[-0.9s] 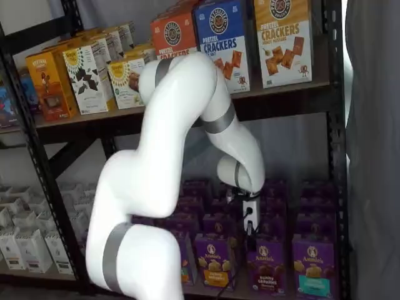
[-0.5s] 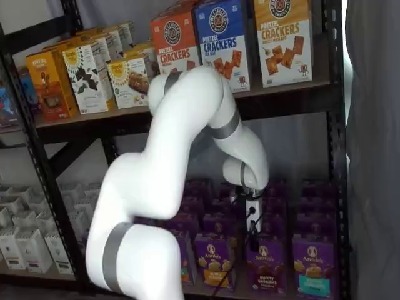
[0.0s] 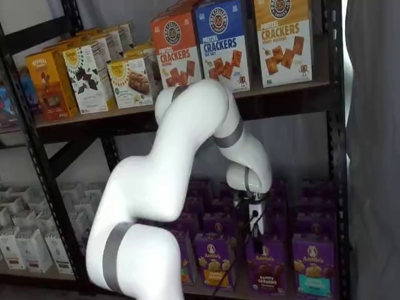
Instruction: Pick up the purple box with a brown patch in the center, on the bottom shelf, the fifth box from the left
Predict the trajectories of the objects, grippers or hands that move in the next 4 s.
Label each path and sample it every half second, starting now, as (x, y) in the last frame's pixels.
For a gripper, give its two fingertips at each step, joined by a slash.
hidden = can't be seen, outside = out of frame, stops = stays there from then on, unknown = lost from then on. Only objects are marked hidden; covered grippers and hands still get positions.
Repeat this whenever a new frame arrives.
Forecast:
purple box with brown patch: (267, 265) (267, 265) (267, 265) (267, 265) (266, 265) (265, 267) (260, 270) (253, 269) (246, 261)
gripper: (259, 251)/(261, 232) (260, 257)/(262, 238) (260, 257)/(262, 242) (260, 257)/(261, 244) (259, 257)/(260, 248) (259, 256)/(259, 249) (254, 259)/(255, 252) (246, 258)/(247, 250) (240, 249)/(241, 241)

